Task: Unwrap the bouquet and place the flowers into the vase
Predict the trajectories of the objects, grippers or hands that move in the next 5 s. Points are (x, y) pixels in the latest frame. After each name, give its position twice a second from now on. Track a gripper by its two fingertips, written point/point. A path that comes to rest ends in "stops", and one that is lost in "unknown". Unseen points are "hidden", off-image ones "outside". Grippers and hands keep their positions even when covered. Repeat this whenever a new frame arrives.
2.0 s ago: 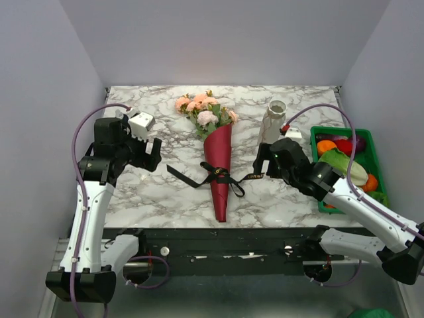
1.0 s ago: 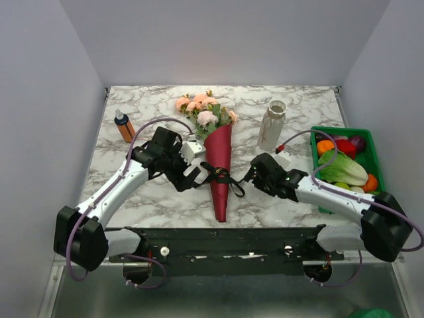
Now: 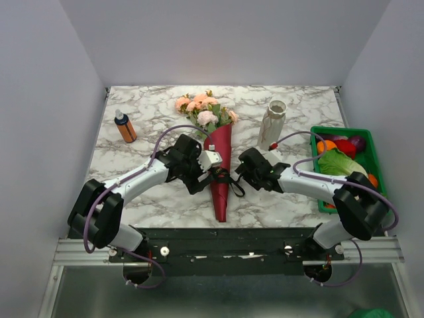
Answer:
black ribbon: (216, 178) (216, 178) (217, 178) (218, 174) (219, 169) (210, 177) (207, 181) (208, 182) (208, 182) (202, 182) (201, 182)
dark red wrapping paper: (219, 167) (219, 167) (219, 167) (220, 167) (220, 167) (228, 169) stops
robot's left gripper: (194, 171)/(202, 190) (195, 171)/(203, 189) (200, 176)/(205, 188) (198, 175)/(198, 175) (149, 156)/(149, 156) (103, 156)/(104, 156) (122, 134)/(145, 147) (183, 137)/(197, 153) (195, 146)/(207, 160) (203, 144)/(211, 156) (210, 137)/(216, 149)
robot's right gripper: (238, 170)/(250, 180) (235, 173)/(242, 178) (242, 180)/(242, 180) (251, 174)/(251, 174) (286, 157)/(286, 157) (301, 160)/(309, 168) (301, 146)/(320, 160) (282, 155)/(298, 163) (264, 163)/(282, 166) (260, 164)/(278, 166) (259, 162)/(276, 163)

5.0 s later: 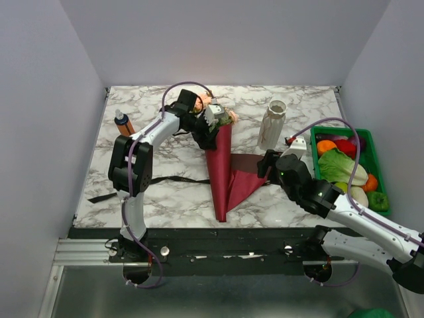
dark red wrapping paper: (231, 170) (231, 172) (231, 169) (230, 166) (225, 159) (222, 154) (222, 154) (221, 151) stops
pale pink flower stem: (212, 147) (212, 147) (216, 143) (220, 139) (220, 139) (218, 139) stops
peach flower stem: (201, 142) (201, 142) (205, 138) (209, 134) (207, 133) (204, 134) stops
peach-pink flower stem: (223, 150) (223, 150) (225, 146) (228, 143) (228, 141) stops
robot's left gripper: (210, 137)/(216, 149) (210, 141)/(212, 146) (211, 137)/(211, 137) (225, 121)/(233, 137) (194, 129)/(204, 140) (189, 137)/(198, 149) (188, 155)/(192, 163) (190, 142)/(191, 142) (206, 131)/(206, 131) (177, 137)/(180, 149) (181, 141)/(181, 154)
robot's right gripper: (259, 162)/(276, 163) (259, 157)/(275, 158) (261, 155)/(277, 157) (263, 153)/(280, 156) (263, 153)/(280, 156) (262, 154)/(279, 157) (261, 154)/(278, 157) (261, 152)/(277, 154) (265, 150)/(281, 153) (266, 151)/(282, 154) (261, 152)/(277, 155)

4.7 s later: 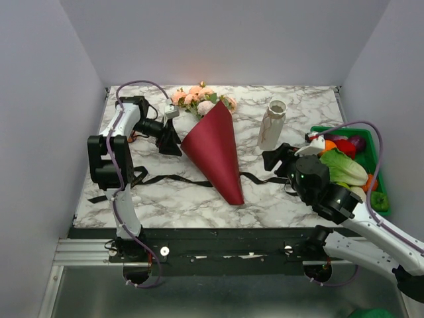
dark red wrapping paper: (218, 150) (218, 150) (217, 151) (216, 151) (207, 151) (206, 158) (210, 170) (215, 172) (222, 171) (236, 174) (242, 176)
pale pink flower stem: (215, 139) (215, 139) (214, 139) (213, 139) (208, 138) (211, 138) (210, 138) (206, 138) stops
peach flower stem: (203, 134) (203, 134) (203, 134) (203, 134) (199, 133) (200, 133) (198, 133) (194, 133) stops
peach-pink flower stem: (226, 140) (226, 140) (225, 140) (225, 140) (219, 139) (220, 140) (219, 140) (215, 140) stops
robot's left gripper: (181, 143)/(182, 154) (181, 144)/(181, 157) (187, 147)/(185, 159) (189, 160)/(189, 160) (188, 138)/(188, 138) (207, 135)/(212, 144) (233, 152)/(238, 163) (259, 158)/(262, 171) (277, 164)/(280, 173) (299, 130)/(307, 146) (224, 129)/(238, 142)
robot's right gripper: (264, 152)/(280, 155) (260, 152)/(276, 154) (258, 151)/(273, 153) (258, 149)/(273, 152) (262, 149)/(276, 152) (268, 154)/(281, 156) (278, 156)/(291, 159) (288, 154)/(302, 158) (302, 148)/(317, 153) (309, 144)/(325, 150) (305, 143)/(322, 148)

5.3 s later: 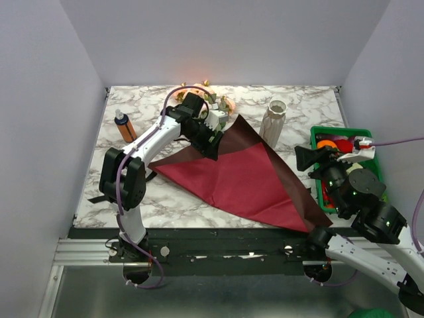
dark red wrapping paper: (242, 177) (242, 177) (242, 176) (242, 178) (230, 182) (217, 185) (215, 195) (213, 205) (212, 212) stops
robot's left gripper: (207, 151)/(217, 159) (201, 160)/(209, 168) (204, 168)/(204, 168) (203, 166)/(203, 166) (189, 197)/(189, 197) (183, 210)/(180, 218) (186, 180)/(187, 206) (184, 126)/(201, 143) (175, 156)/(188, 164) (170, 172)/(171, 173) (161, 165)/(174, 172)
robot's right gripper: (297, 146)/(315, 150) (293, 146)/(310, 150) (290, 146)/(307, 149) (282, 145)/(299, 148) (263, 144)/(282, 145) (239, 168)/(254, 165) (214, 203)/(226, 198) (207, 221)/(219, 213) (221, 158)/(231, 157) (201, 145)/(208, 144) (204, 145)/(210, 143)

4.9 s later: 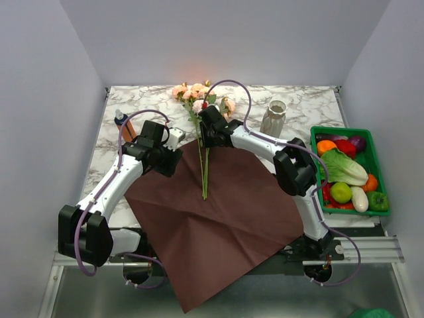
pale pink flower stem: (205, 138) (205, 138) (203, 136) (229, 78) (299, 44) (301, 51) (286, 73) (277, 88) stops
robot's left gripper: (161, 165)/(174, 172) (160, 164)/(173, 172) (157, 163)/(170, 170) (147, 158)/(167, 167) (145, 156)/(165, 164) (147, 158)/(166, 166) (147, 157)/(166, 166) (147, 157)/(166, 165) (145, 154)/(164, 161) stops
robot's right gripper: (204, 145)/(210, 143) (205, 145)/(208, 144) (207, 140)/(207, 140) (227, 85)/(227, 85) (303, 42)/(303, 42) (298, 59)/(298, 59) (272, 73)/(289, 72) (245, 87)/(262, 83) (192, 128)/(205, 123) (189, 147)/(199, 143) (190, 155)/(198, 152)

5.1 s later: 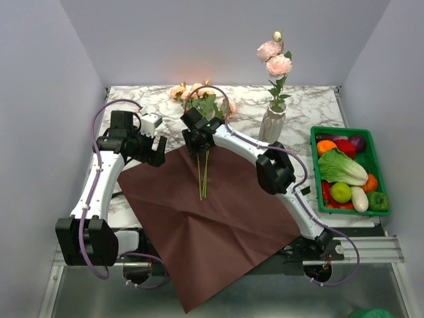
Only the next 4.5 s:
peach flower stem: (194, 133) (194, 133) (186, 134) (187, 90) (248, 23) (298, 21) (314, 25) (306, 34) (305, 47) (303, 61)
robot's left gripper: (145, 152)/(164, 160) (146, 152)/(165, 160) (146, 152)/(165, 161) (145, 148)/(165, 157) (146, 149)/(165, 157) (147, 148)/(166, 156) (148, 148)/(166, 157) (149, 145)/(167, 155) stops
robot's right gripper: (190, 155)/(199, 153) (193, 158)/(199, 156) (197, 157)/(197, 157) (197, 114)/(197, 114) (247, 54)/(247, 54) (291, 57)/(291, 57) (303, 58)/(303, 58) (296, 64)/(296, 64) (288, 84)/(292, 85) (288, 93)/(295, 93)

